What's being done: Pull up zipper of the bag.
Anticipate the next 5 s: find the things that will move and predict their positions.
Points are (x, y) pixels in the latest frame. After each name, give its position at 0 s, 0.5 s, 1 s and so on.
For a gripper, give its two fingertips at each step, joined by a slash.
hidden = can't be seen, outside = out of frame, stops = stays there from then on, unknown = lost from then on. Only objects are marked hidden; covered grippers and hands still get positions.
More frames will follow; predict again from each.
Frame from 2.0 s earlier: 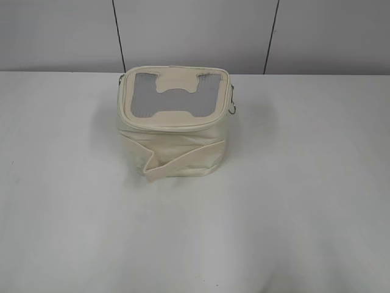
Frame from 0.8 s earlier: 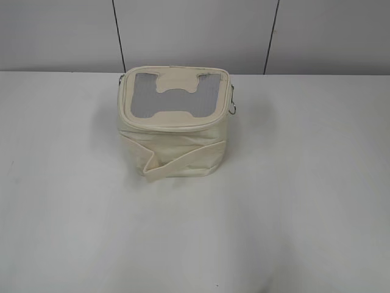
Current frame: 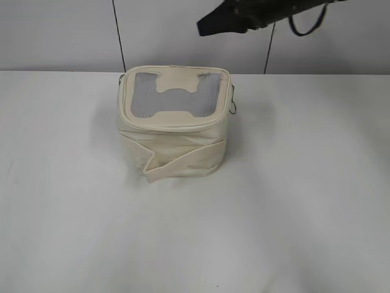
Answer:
robot's left gripper: outside outside outside (60, 54)/(68, 57) (97, 84)/(104, 99) (117, 84)/(124, 103) (117, 99)/(120, 119) (117, 85)/(122, 104) (124, 84)/(130, 101) (124, 96)/(124, 98) (114, 95)/(114, 96)
robot's right gripper: (199, 30)/(210, 28) (150, 69)/(162, 65) (153, 76)/(154, 76) stops

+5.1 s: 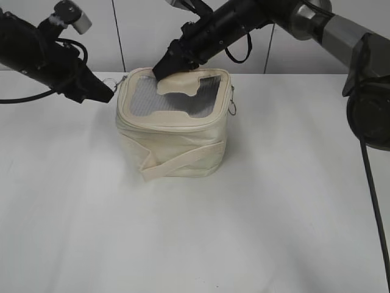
metal ring zipper pull: (113, 85) (136, 119) (156, 146) (171, 150) (172, 149) (173, 148) (174, 147) (174, 146) (172, 146) (176, 146) (178, 142)
metal ring zipper pull: (232, 104) (232, 104) (232, 104) (233, 104) (233, 104) (233, 104) (232, 103) (232, 103) (232, 103) (235, 101) (229, 127)
robot's left gripper: (112, 99)/(112, 99) (112, 147)/(113, 147) (173, 163)/(174, 164) (142, 148)/(154, 161) (137, 41)/(147, 44) (193, 47)/(200, 55) (192, 71)/(197, 77) (194, 75)/(195, 76) stops
robot's right gripper: (154, 76)/(155, 75) (154, 75)/(155, 75) (154, 76)/(155, 76) (170, 56)/(182, 57) (233, 43)/(243, 47) (254, 94)/(265, 94) (243, 107)/(258, 107) (234, 115)/(249, 108) (228, 115)/(242, 107) (230, 113)/(231, 113) (229, 141)/(229, 141)

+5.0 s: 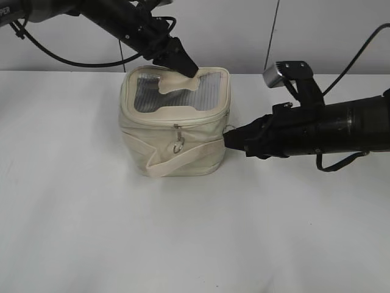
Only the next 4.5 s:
metal ring zipper pull: (229, 129) (183, 137) (179, 139) stops
robot's left gripper: (194, 72)/(195, 73) (202, 74)/(203, 74) (189, 53)/(199, 52) (138, 8)/(148, 8) outside outside stops
robot's right gripper: (224, 143)/(224, 143) (162, 151)/(163, 151) (169, 180)/(194, 169) (278, 175)/(307, 171) outside outside stops

